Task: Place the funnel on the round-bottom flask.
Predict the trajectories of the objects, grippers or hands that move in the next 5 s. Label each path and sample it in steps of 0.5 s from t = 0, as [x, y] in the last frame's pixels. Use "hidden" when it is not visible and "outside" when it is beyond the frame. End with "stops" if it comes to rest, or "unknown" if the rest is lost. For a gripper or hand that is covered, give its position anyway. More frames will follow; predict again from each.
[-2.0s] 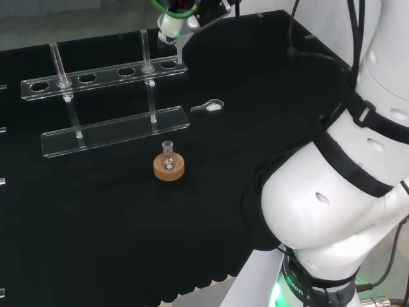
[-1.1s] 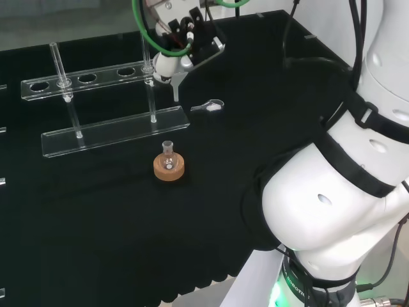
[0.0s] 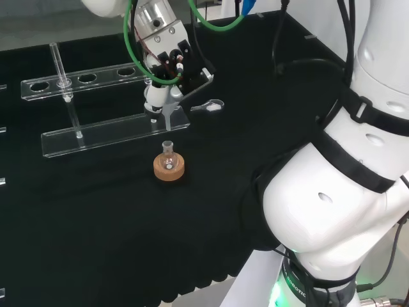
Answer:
translucent plastic funnel: [167, 107] [166, 112] [164, 120] [165, 124] [165, 124] [167, 124] [168, 127] [169, 129] [169, 130] [168, 131] [167, 133]
robot's hand: [159, 99] [158, 104] [156, 112] [156, 116] [157, 117] [159, 118] [160, 121] [161, 124] [161, 124] [160, 126] [159, 129]

